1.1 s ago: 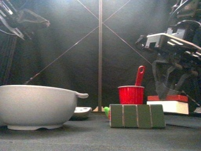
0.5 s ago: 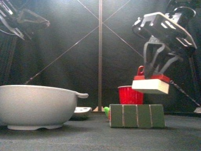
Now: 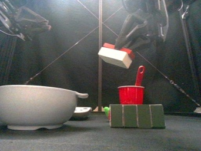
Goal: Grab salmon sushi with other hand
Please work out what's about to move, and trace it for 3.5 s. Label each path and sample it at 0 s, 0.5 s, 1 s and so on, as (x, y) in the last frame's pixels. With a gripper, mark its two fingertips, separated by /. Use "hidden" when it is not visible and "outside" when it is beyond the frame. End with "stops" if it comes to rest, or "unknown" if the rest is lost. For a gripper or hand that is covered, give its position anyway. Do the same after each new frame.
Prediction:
salmon sushi toy block: (116, 55) (103, 49) (90, 43) (87, 41) (86, 41) stops
left gripper: (48, 21)/(51, 28) (55, 24)/(62, 36) (62, 26)/(72, 43) (70, 30)/(75, 44) (78, 34)/(74, 44) (80, 37)/(75, 45) stops
right gripper: (117, 49)/(123, 52) (104, 43)/(110, 46) (92, 37)/(97, 40) (88, 36)/(94, 39) (86, 36)/(92, 39) stops

